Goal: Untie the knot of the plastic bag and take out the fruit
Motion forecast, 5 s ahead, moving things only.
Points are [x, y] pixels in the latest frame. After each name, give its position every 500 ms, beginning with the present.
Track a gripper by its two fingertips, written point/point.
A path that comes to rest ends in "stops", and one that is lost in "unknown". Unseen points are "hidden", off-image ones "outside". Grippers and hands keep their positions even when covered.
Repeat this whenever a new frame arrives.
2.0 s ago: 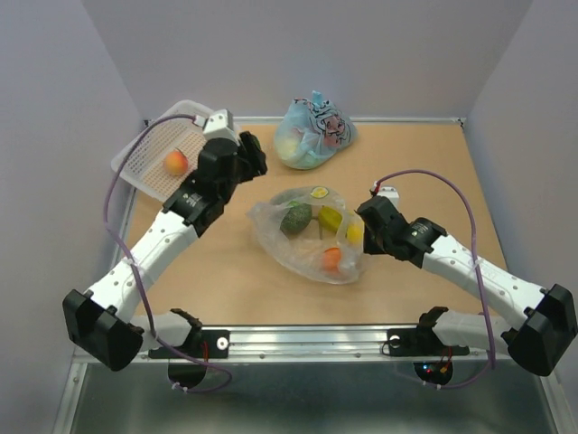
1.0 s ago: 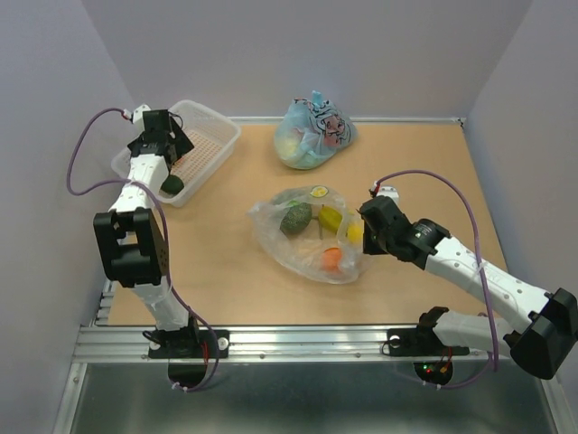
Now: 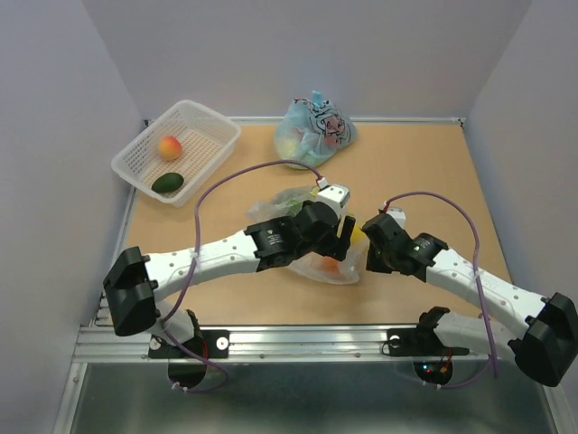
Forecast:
clear plastic bag: [309, 235] [311, 239] [317, 246] [323, 253] [325, 253] [324, 253] [319, 252] [310, 242] [308, 237] [315, 239] [321, 239]
orange: [330, 260] [332, 260] [336, 260] [341, 265] [346, 257] [343, 248] [279, 164] hidden [201, 145] hidden [215, 142]
robot's left gripper: [323, 232]/[348, 243] [318, 239]/[344, 248] [310, 242]/[336, 249] [319, 248]/[343, 256] [327, 254]/[352, 265] [324, 257]/[347, 265] [285, 180]/[310, 182] [175, 152]/[196, 139] [168, 147]/[192, 132] [213, 159]/[243, 153] [253, 217]/[283, 218]
robot's right gripper: [369, 263]/[369, 263] [347, 242]/[376, 248] [358, 261]/[365, 263] [368, 274]/[368, 274] [364, 273]/[364, 273] [364, 273]/[364, 273] [364, 273]/[364, 273] [356, 257]/[356, 257] [345, 249]/[364, 247] [335, 222]/[365, 216] [357, 215]/[357, 215]

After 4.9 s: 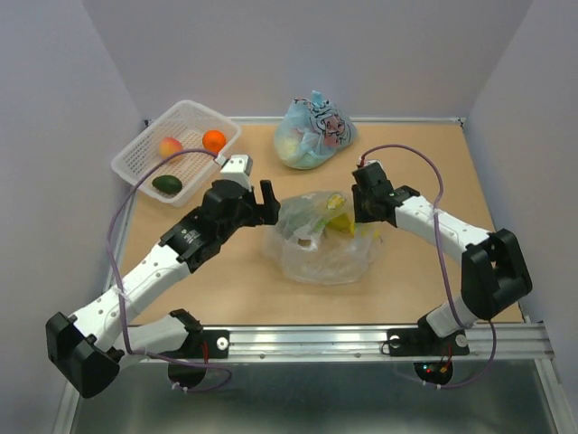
clear plastic bag: [323, 238] [312, 245] [308, 250] [312, 258] [314, 261] [313, 262] [311, 262] [309, 261] [309, 259] [311, 260] [312, 243]
yellow pear-shaped fruit: [363, 230] [325, 236] [303, 268] [307, 276] [308, 278] [309, 278] [307, 272] [307, 267] [311, 263] [316, 237] [298, 185]
yellow-green starfruit: [340, 222] [317, 224] [322, 246] [325, 246] [328, 251] [329, 255] [328, 256] [327, 257] [329, 258] [326, 256] [326, 250]
green netted melon: [297, 218] [293, 222] [286, 231] [288, 231] [293, 231] [297, 230] [297, 229] [297, 228] [297, 227] [301, 225] [304, 218]
robot's left gripper: [248, 203]/[278, 205] [262, 228]/[292, 227] [258, 224]/[288, 223] [305, 228]/[336, 235] [307, 264]/[334, 267] [295, 264]/[323, 262] [290, 263]/[318, 257] [291, 269]/[320, 263] [292, 271]/[318, 267] [309, 243]/[335, 248] [285, 169]/[309, 172]
robot's right gripper: [357, 217]/[364, 216] [325, 222]/[325, 222] [336, 225]/[336, 225] [348, 254]/[348, 254] [345, 251]/[345, 251] [346, 255]/[346, 255] stops

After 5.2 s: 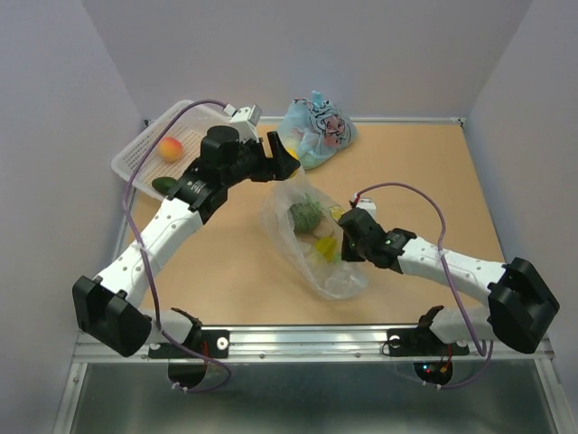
clear plastic bag: [312, 235] [294, 215] [299, 220] [302, 226] [302, 230] [301, 232] [303, 235] [312, 241] [310, 239] [309, 233] [310, 232]
yellow pear-shaped fruit: [288, 162] [275, 147] [221, 125] [188, 133] [188, 166] hidden [186, 173] stops
yellow-green starfruit: [326, 248] [308, 229] [313, 229] [317, 232] [318, 237] [317, 238] [318, 238] [329, 239] [332, 239] stops
green netted melon: [305, 215] [291, 195] [292, 196] [294, 199] [294, 203] [294, 205] [297, 206] [297, 212] [298, 209] [305, 202] [308, 200]
robot's left gripper: [275, 163]/[298, 163] [269, 148]/[287, 147] [249, 160]/[270, 159] [170, 143]/[194, 130] [167, 155]/[192, 141] [213, 161]/[244, 154] [284, 214]/[316, 219] [308, 238]/[338, 247] [311, 241]/[335, 252] [307, 232]/[331, 245] [321, 233]/[333, 241]
robot's right gripper: [342, 251]/[342, 251] [322, 219]/[322, 219] [330, 212]/[330, 212] [340, 231]/[340, 231] [340, 235]/[342, 235] [329, 234]/[352, 234] [332, 242]/[346, 244] [351, 265]/[351, 265] [349, 265]/[349, 265] stops

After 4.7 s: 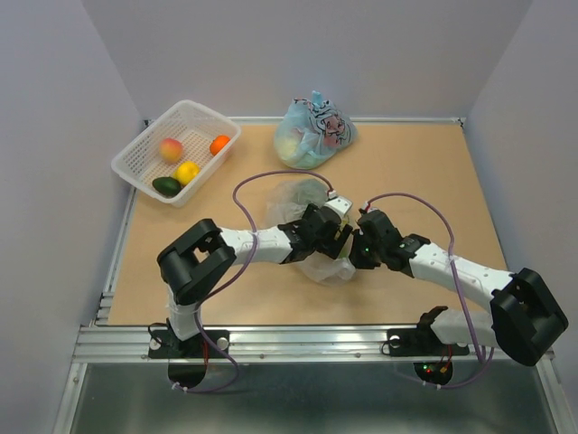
clear plastic bag: [310, 232] [310, 231] [310, 229] [308, 227] [308, 228] [308, 228] [312, 230] [317, 233] [320, 237] [319, 248] [318, 258]
yellow-green starfruit: [334, 235] [331, 236] [320, 233] [288, 170] hidden hidden hidden [152, 170] stops
green netted melon: [308, 201] [308, 200] [307, 199] [305, 198] [305, 199] [305, 199] [305, 199] [306, 200] [308, 206] [311, 224] [307, 240]
peach: [171, 149] [171, 149] [171, 149] [171, 149] hidden [180, 142] stops
robot's left gripper: [315, 230]/[337, 244] [316, 233]/[328, 241] [303, 243]/[317, 253] [293, 185]/[310, 191] [176, 157]/[192, 148] [148, 160]/[171, 143] [202, 164]/[232, 156] [257, 209]/[287, 215] [262, 222]/[292, 227] [263, 227]/[293, 230] [264, 230]/[294, 231]
robot's right gripper: [345, 264]/[345, 264] [347, 262]/[347, 262] [351, 241]/[351, 241] [349, 247]/[349, 247] [348, 245]/[348, 245] [349, 246]/[349, 246] [346, 245]/[366, 244] [329, 213]/[357, 205] [326, 203]/[333, 201] [303, 207]/[303, 207] [322, 221]/[322, 221]

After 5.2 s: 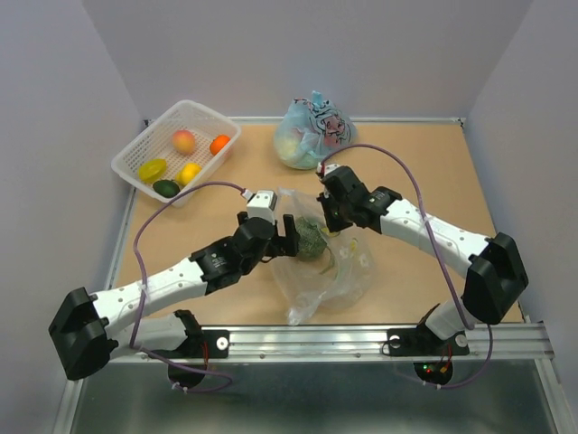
clear plastic bag: [322, 256] [323, 256] [321, 256] [321, 256] [322, 254] [331, 252] [340, 251] [351, 245] [374, 236] [398, 232] [414, 231]
green netted melon: [308, 239] [308, 237] [308, 236] [308, 237] [306, 231] [296, 209] [270, 169] [204, 153] [171, 149] [182, 146] [186, 145]
peach: [184, 142] [184, 142] [184, 142] [184, 142] [184, 142] [184, 142] [184, 142] hidden [185, 137] [189, 131] [190, 130]
robot's left gripper: [269, 232]/[298, 235] [307, 246]/[334, 258] [325, 252]/[345, 265] [331, 259]/[344, 268] [339, 256]/[339, 256] [323, 214]/[323, 214] [266, 111]/[266, 111] [173, 104]/[173, 104] [162, 120]/[164, 119] [153, 132]/[178, 119] [120, 132]/[154, 114]
robot's right gripper: [328, 223]/[328, 223] [335, 227]/[335, 227] [332, 229]/[332, 229] [329, 229]/[329, 229] [335, 228]/[335, 228] [350, 223]/[350, 223] [360, 235]/[360, 235] [372, 224]/[372, 224] [396, 214]/[396, 214] [421, 206]/[424, 207] [420, 177]/[458, 187]

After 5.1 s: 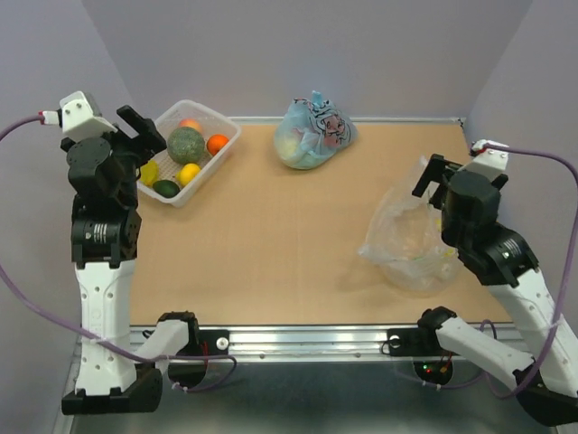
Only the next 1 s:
robot's left gripper: [115, 138]/[149, 120] [86, 236]/[120, 214] [96, 249]/[130, 229]
robot's right gripper: [428, 171]/[467, 182] [469, 197]/[506, 205] [465, 215]/[501, 217]

